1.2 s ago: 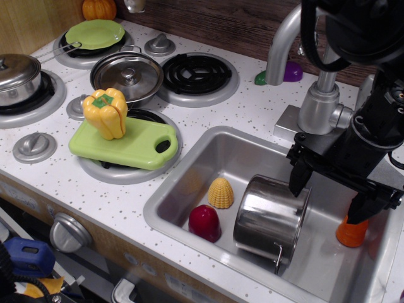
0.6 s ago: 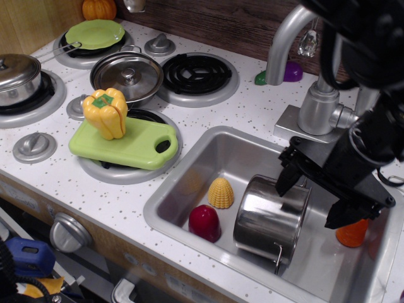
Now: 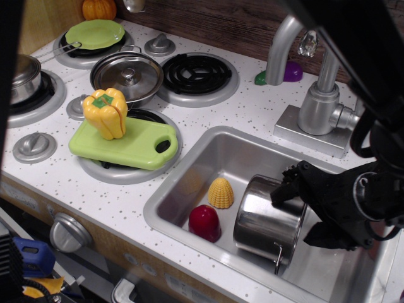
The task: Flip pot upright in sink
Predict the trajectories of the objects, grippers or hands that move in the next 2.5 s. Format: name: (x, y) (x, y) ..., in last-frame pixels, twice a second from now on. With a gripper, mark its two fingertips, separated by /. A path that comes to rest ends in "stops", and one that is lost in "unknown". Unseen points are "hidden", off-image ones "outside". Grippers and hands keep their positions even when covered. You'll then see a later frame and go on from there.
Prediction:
stainless steel pot: (271, 220) (272, 218) (274, 218) (276, 218) (278, 223) (280, 227)
black robot gripper: (273, 203)/(304, 240) (263, 196)/(286, 232) (254, 193)/(278, 223) (244, 189)/(270, 215) (237, 194)/(259, 213) (232, 199)/(249, 213)

